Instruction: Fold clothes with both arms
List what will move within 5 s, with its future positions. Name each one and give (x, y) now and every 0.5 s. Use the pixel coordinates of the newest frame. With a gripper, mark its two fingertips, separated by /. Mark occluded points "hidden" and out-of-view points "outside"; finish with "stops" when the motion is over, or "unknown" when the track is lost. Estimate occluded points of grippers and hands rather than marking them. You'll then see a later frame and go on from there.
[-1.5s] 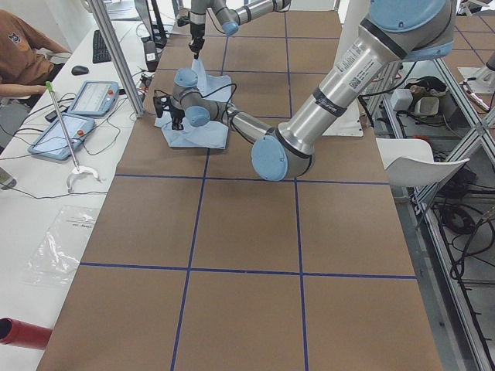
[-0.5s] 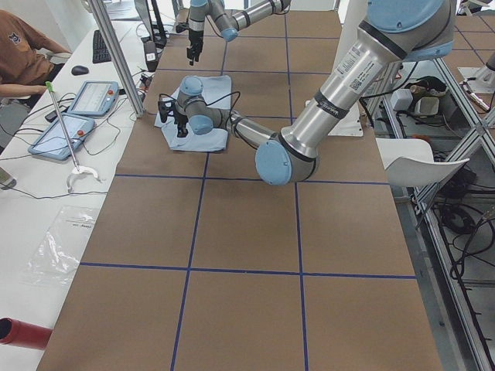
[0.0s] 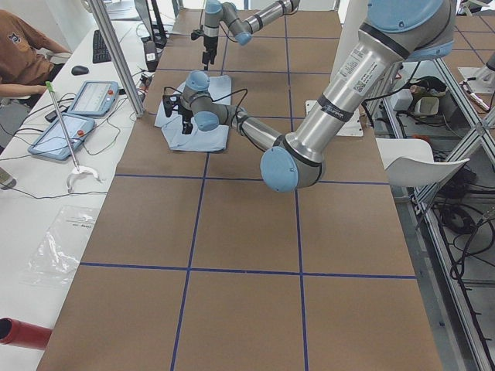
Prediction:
light blue shirt: (197, 114) (197, 114) (197, 114) (200, 112) (213, 105) (233, 99) (259, 94) stops
robot's left gripper: (186, 131)/(182, 113) (187, 129)/(184, 111) (188, 129)/(185, 111) (188, 129)/(185, 111) (190, 128)/(187, 110) (191, 127)/(188, 109) (193, 126)/(189, 108) (203, 123)/(200, 106) (231, 116)/(227, 99) (240, 125)/(235, 111) (241, 130)/(237, 117)
robot's right gripper: (214, 73)/(219, 68) (222, 78)/(226, 72) (225, 80)/(227, 77) (226, 77)/(226, 77) (239, 65)/(239, 65) (272, 66)/(272, 66) (307, 75)/(307, 75) (301, 73)/(299, 70) (269, 55)/(270, 52) (260, 48)/(262, 46) (259, 48)/(261, 46)

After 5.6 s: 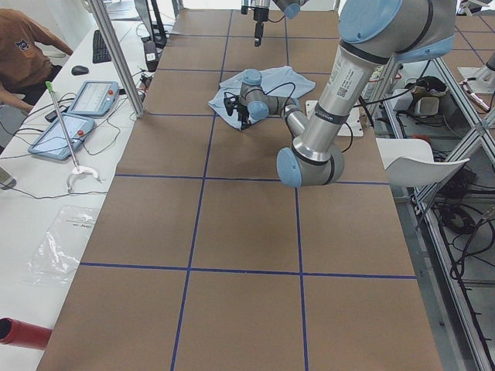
light blue shirt: (260, 95) (260, 95) (256, 97) (248, 101) (237, 105) (230, 108) stops
robot's left gripper: (242, 129)/(239, 121) (241, 123)/(241, 123) (230, 123)/(230, 123) (208, 130)/(208, 130) (186, 125)/(186, 125) (180, 118)/(180, 118) (177, 121)/(177, 121) (173, 129)/(173, 119) (174, 132)/(173, 115) (186, 139)/(187, 121) (193, 133)/(193, 115)
robot's right gripper: (257, 47)/(259, 46) (256, 48)/(258, 46) (255, 47)/(257, 46) (254, 45)/(256, 44) (252, 46)/(254, 45) (252, 46)/(254, 45) (252, 46)/(254, 45) (252, 46)/(253, 45) (250, 54)/(251, 52) (252, 75)/(251, 67) (266, 95)/(262, 84)

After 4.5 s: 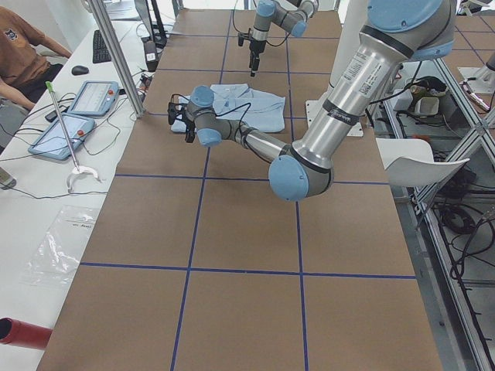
robot's left gripper: (187, 139)/(187, 121) (193, 133)/(193, 114) (194, 133)/(194, 115) (194, 134)/(194, 115) (194, 133)/(194, 115) (194, 133)/(194, 114) (194, 132)/(194, 113) (194, 130)/(194, 112) stops
robot's right gripper: (252, 75)/(251, 67) (267, 95)/(262, 85) (276, 105)/(270, 93) (276, 108)/(270, 96) (276, 108)/(270, 96) (277, 108)/(271, 96) (278, 109)/(272, 97) (275, 107)/(269, 94) (269, 97)/(264, 85) (267, 87)/(261, 76) (263, 81)/(257, 70)

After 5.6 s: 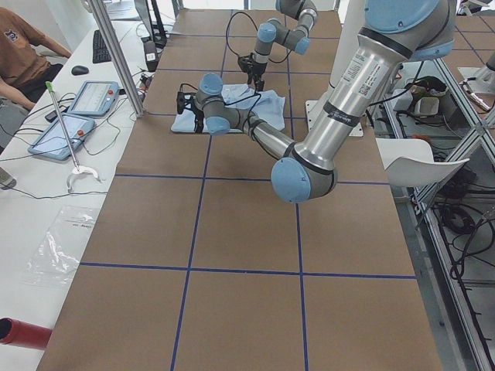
robot's right gripper: (255, 97)/(249, 86) (254, 104)/(249, 97) (253, 106)/(250, 102) (252, 108)/(250, 104) (250, 107)/(247, 103) (248, 107)/(245, 103) (251, 109)/(248, 105) (250, 105)/(250, 104) (249, 99)/(249, 99) (252, 78)/(252, 78) (251, 77)/(248, 73)

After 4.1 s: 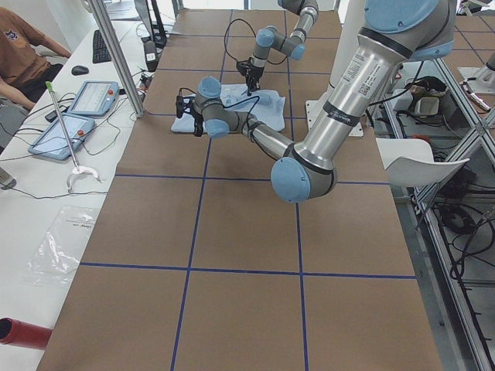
robot's left gripper: (196, 134)/(195, 116) (196, 132)/(196, 114) (196, 132)/(196, 114) (197, 132)/(197, 114) (218, 125)/(216, 107) (256, 117)/(250, 101) (273, 120)/(268, 107) (276, 124)/(271, 113) (278, 125)/(273, 116) (276, 122)/(275, 119) (274, 116)/(274, 116)
robot's right gripper: (249, 97)/(249, 97) (252, 76)/(252, 75) (249, 78)/(247, 72) (236, 85)/(232, 75) (238, 81)/(234, 73) (246, 73)/(244, 66) (247, 72)/(245, 66) stops

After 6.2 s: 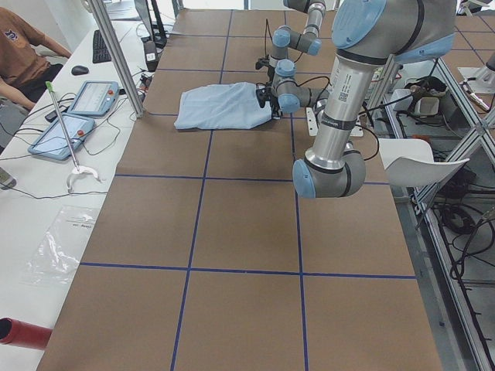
robot's right gripper: (267, 100)/(275, 92) (268, 99)/(276, 92) (269, 99)/(278, 91) (272, 100)/(280, 92) (273, 101)/(281, 93) (274, 101)/(282, 93) (275, 102)/(282, 94) (275, 102)/(282, 94) (276, 100)/(280, 96) (278, 99)/(279, 98) (273, 100)/(280, 95)

